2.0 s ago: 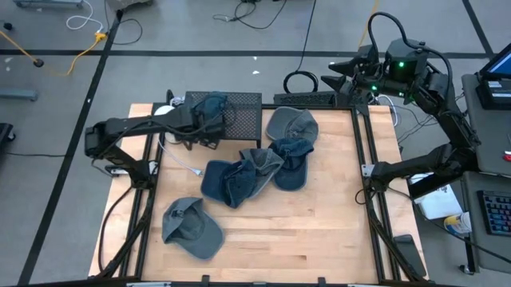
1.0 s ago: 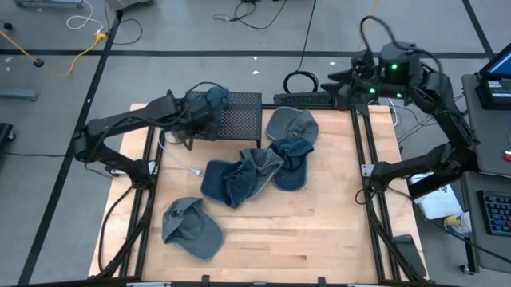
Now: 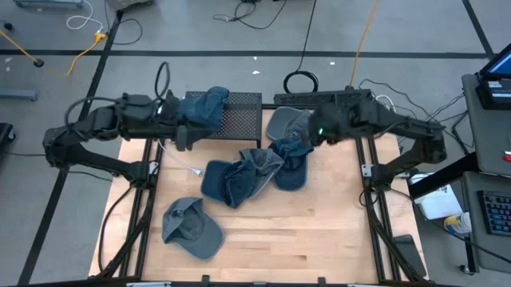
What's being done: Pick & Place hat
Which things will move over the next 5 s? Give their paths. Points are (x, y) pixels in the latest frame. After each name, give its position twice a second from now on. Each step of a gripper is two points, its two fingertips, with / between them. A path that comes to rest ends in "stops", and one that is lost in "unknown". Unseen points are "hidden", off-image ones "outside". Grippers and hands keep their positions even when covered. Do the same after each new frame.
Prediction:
blue denim cap: (291, 163) (291, 163) (290, 164) (289, 165) (287, 155) (284, 139) (282, 123) (272, 112) (257, 105) (243, 97) (240, 100)
blue denim cap: (228, 183) (228, 183) (228, 183) (228, 184) (230, 184) (235, 185) (240, 185) stops
gray cap: (258, 172) (258, 172) (258, 172) (257, 173) (261, 175) (269, 177) (276, 179) stops
robot's left gripper: (210, 126)/(213, 132) (208, 128)/(210, 135) (208, 130)/(210, 138) (208, 130)/(210, 138) (208, 129)/(210, 137) (208, 128)/(210, 135) (207, 122)/(210, 127) (208, 106)/(211, 118) (205, 85)/(211, 106) (221, 84)/(228, 107) (215, 65)/(225, 83)
robot's right gripper: (311, 140)/(324, 137) (296, 167)/(310, 166) (294, 174)/(307, 175) (299, 177)/(303, 177) (313, 173)/(313, 173) (329, 141)/(329, 141) (319, 119)/(319, 119) (305, 103)/(306, 103) (288, 87)/(288, 86) (284, 87)/(284, 87) (282, 93)/(282, 93)

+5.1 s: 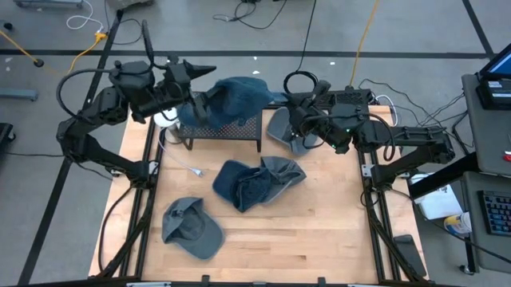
blue denim cap: (240, 100) (238, 101) (231, 91) (224, 80) (221, 72) (217, 64) (209, 67) (200, 70) (192, 73) (188, 77) (182, 82)
robot's left gripper: (219, 68)/(228, 86) (221, 69)/(228, 83) (221, 70)/(222, 72) (195, 43)/(197, 44) (165, 44)/(167, 44) (201, 41)/(203, 42) (194, 32)/(195, 33) (183, 55)/(185, 56) (177, 58)/(179, 58) (178, 60)/(180, 60) (184, 74)/(185, 73)
robot's right gripper: (280, 95)/(280, 95) (280, 96)/(280, 95) (279, 97)/(281, 94) (285, 102)/(296, 91) (284, 103)/(296, 92) (284, 105)/(294, 93) (281, 113)/(289, 100) (282, 120)/(287, 107) (283, 130)/(287, 116) (286, 131)/(289, 118) (288, 132)/(291, 119)

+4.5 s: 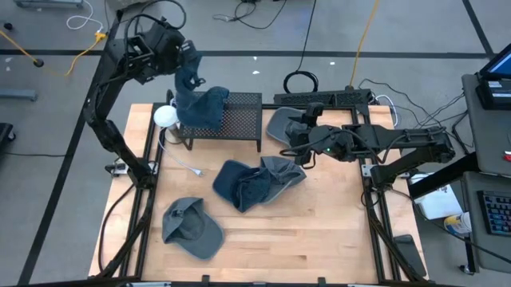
blue denim cap: (188, 77) (182, 82) (177, 88) (184, 102) (195, 106) (199, 106) stops
robot's left gripper: (178, 60)/(180, 60) (184, 74)/(185, 73) (169, 73)/(171, 72) (185, 81)/(186, 80) (205, 89)/(206, 88) (216, 100)/(217, 99) (216, 104)/(226, 103) (210, 99)/(225, 101) (218, 128)/(227, 140) (217, 160)/(215, 178) (226, 182)/(221, 197)
robot's right gripper: (286, 131)/(289, 118) (288, 132)/(291, 119) (286, 135)/(289, 121) (285, 135)/(288, 122) (285, 135)/(288, 122) (283, 141)/(285, 127) (283, 141)/(285, 127) (283, 141)/(285, 127) (285, 142)/(287, 128) stops

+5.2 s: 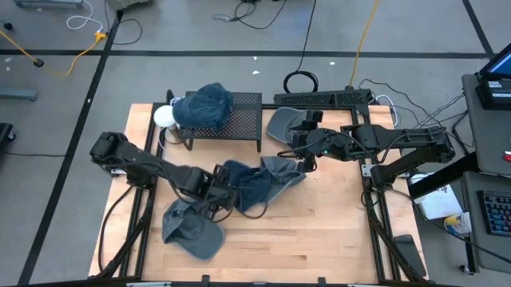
blue denim cap: (242, 185) (242, 185) (243, 184) (244, 184) (245, 183) (253, 174) (249, 152) (217, 125) (179, 93) (184, 74) (236, 75)
robot's left gripper: (226, 185)/(221, 200) (230, 188)/(224, 201) (230, 187)/(225, 200) (230, 185)/(226, 196) (228, 191)/(228, 192) (238, 186)/(237, 186) (229, 170)/(230, 170) (204, 143)/(205, 143) (159, 119)/(159, 119) (162, 102)/(162, 103) (219, 102)/(218, 103)
robot's right gripper: (288, 143)/(290, 129) (288, 143)/(290, 129) (287, 143)/(290, 129) (287, 143)/(290, 129) (287, 142)/(289, 129) (287, 142)/(289, 129) (288, 139)/(292, 126) (285, 139)/(291, 126) (269, 136)/(277, 115) (287, 102)/(289, 78) (285, 105)/(279, 79)

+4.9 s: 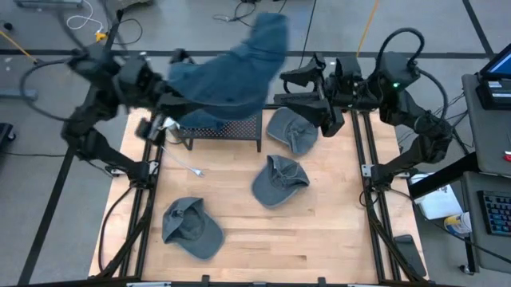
blue denim cap: (230, 73) (258, 80) (277, 85) (285, 82) (289, 59) (273, 53) (264, 61) (264, 61) (264, 61) (267, 60) (269, 61)
robot's left gripper: (207, 101)/(207, 102) (243, 104)/(242, 105) (242, 99)/(239, 104) (251, 92)/(241, 106) (240, 84)/(236, 93) (205, 68)/(206, 72) (196, 72)/(198, 71) (227, 72)/(227, 69) (239, 69)/(241, 65) (241, 71)/(242, 69) (241, 70)/(241, 70)
robot's right gripper: (287, 104)/(281, 77) (298, 120)/(285, 94) (299, 109)/(297, 106) (311, 108)/(311, 108) (307, 91)/(307, 90) (301, 82)/(301, 82) (287, 86)/(287, 86) (291, 79)/(291, 79) (291, 81)/(291, 80) (296, 76)/(296, 76) (293, 84)/(294, 83)

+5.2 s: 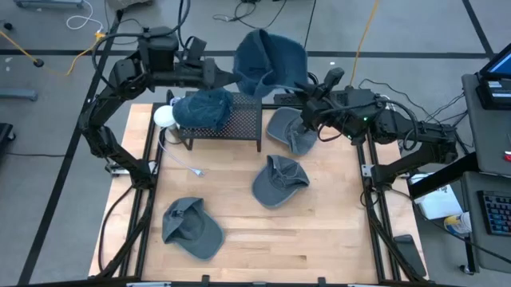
blue denim cap: (271, 63) (212, 105) (244, 89) (220, 95) (206, 88) (200, 84) (185, 90) (192, 84) (195, 84) (194, 85) (193, 90)
robot's left gripper: (240, 77)/(240, 77) (229, 85)/(229, 85) (222, 85)/(222, 85) (210, 73)/(210, 73) (199, 65)/(199, 65) (186, 63)/(186, 63) (173, 65)/(173, 65) (184, 69)/(184, 69) (187, 71)/(187, 71) (185, 70)/(185, 70) (187, 89)/(187, 89)
robot's right gripper: (292, 87)/(294, 83) (296, 123)/(299, 114) (301, 120)/(304, 111) (302, 120)/(305, 110) (302, 119)/(305, 110) (303, 118)/(306, 109) (305, 115)/(308, 106) (308, 118)/(311, 109) stops

